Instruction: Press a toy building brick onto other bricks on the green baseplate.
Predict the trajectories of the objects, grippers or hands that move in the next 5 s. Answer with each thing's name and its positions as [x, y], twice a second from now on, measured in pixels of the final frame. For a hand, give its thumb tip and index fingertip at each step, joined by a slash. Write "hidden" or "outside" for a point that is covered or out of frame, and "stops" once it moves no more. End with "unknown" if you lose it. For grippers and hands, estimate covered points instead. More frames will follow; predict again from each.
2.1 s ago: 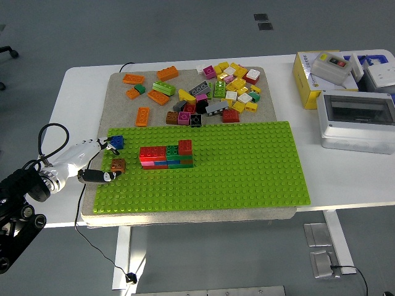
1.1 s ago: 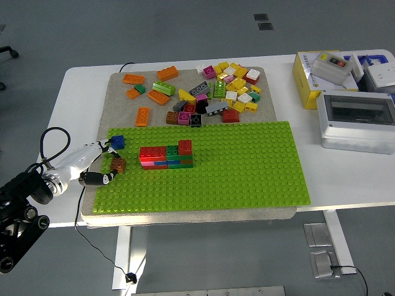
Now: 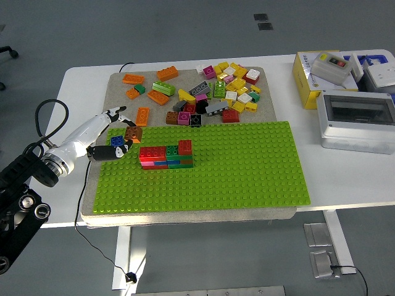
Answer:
brown square brick: [133, 134] [157, 138] [164, 140] [167, 145] [172, 147] stops
blue square brick: [117, 142] [117, 142] [117, 142] [117, 142] [118, 142] [118, 142] [118, 142] [119, 142] [119, 142] [118, 159] [115, 184]
robot hand: [131, 141]/[135, 126] [154, 144]/[159, 129] [161, 146]/[166, 131] [165, 151]/[169, 137] [171, 154]/[173, 139] [172, 154]/[173, 139] [172, 154]/[172, 139] [173, 154]/[171, 139] stops
human hand on the left: outside outside outside outside outside outside outside outside [58, 84]/[58, 97] [113, 148]/[114, 165] [88, 158]/[91, 173]
human hand on the right: outside outside outside outside outside outside outside outside [55, 14]/[52, 18] [47, 25]/[45, 27] [53, 26]/[50, 29]

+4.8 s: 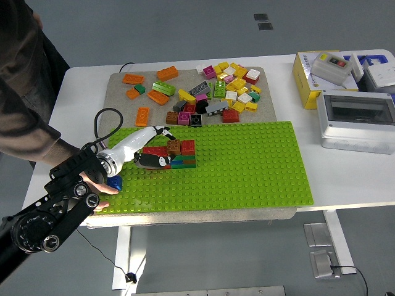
robot hand: [175, 155]/[175, 139] [175, 157]/[173, 139] [180, 155]/[176, 134] [181, 148]/[174, 131] [182, 151]/[174, 137] [182, 157]/[175, 144] [182, 158]/[175, 145] [183, 158]/[176, 146] [183, 159]/[177, 147] [178, 140]/[170, 128] [124, 131]/[119, 108]
human hand on the left: [111, 174]/[117, 192] [54, 134]/[52, 146] outside outside outside outside outside outside outside outside outside
human hand on the right: [41, 27]/[39, 29] [70, 23]/[67, 28] [99, 17]/[94, 20] outside outside outside outside outside outside outside outside

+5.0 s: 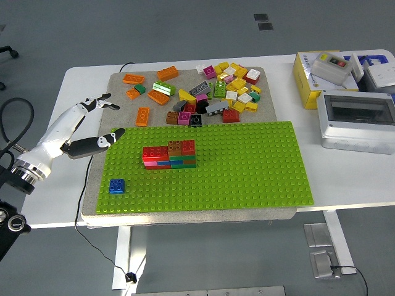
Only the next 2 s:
robot hand: [124, 131]/[119, 108] [113, 152]/[110, 130] [113, 171]/[114, 150] [114, 185]/[116, 163] [114, 187]/[116, 165]

